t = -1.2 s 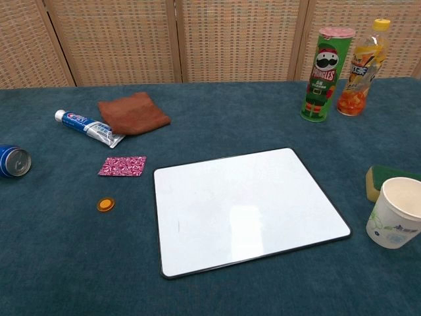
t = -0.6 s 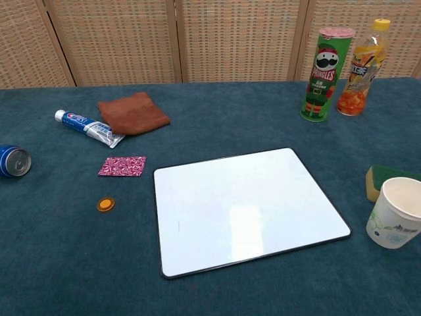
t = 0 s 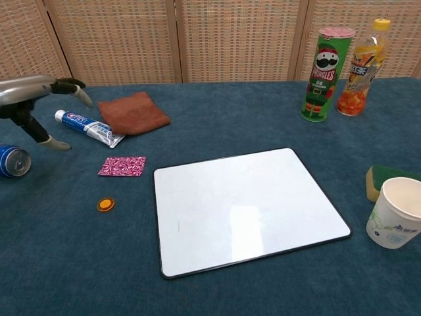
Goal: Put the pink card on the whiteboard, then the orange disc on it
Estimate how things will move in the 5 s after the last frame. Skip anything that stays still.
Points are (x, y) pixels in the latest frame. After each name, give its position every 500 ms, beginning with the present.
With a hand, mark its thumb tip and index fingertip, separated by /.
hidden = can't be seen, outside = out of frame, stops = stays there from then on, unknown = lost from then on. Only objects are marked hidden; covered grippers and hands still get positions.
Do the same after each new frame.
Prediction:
pink patterned card: (122, 166) (122, 166) (122, 166) (122, 166) (122, 167) (120, 165) (118, 159) (124, 148) (167, 161) (207, 190) (207, 191)
left robot hand: (70, 147)/(91, 106) (105, 169)/(122, 135) (112, 175)/(128, 140) (114, 180)/(126, 150) (115, 180)/(125, 156) (111, 176)/(122, 154) (109, 168)/(117, 148) (116, 154)/(118, 140) (157, 167)/(168, 137) (194, 194)/(218, 141) (157, 192)/(188, 135)

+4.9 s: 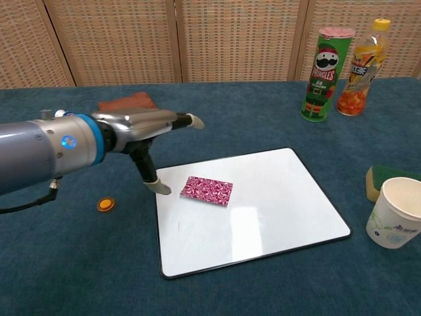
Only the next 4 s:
orange disc: (105, 204) (105, 204) (105, 204) (105, 204) (105, 204) (118, 188) (173, 159) (196, 178) (199, 187)
left robot hand: (170, 192)/(203, 126) (107, 196)/(128, 172) (99, 210)/(118, 188) (100, 213)/(117, 192) (103, 213)/(114, 197) (117, 197)/(126, 181) (173, 169)/(180, 154) (197, 187)/(203, 172) (191, 194)/(215, 133)

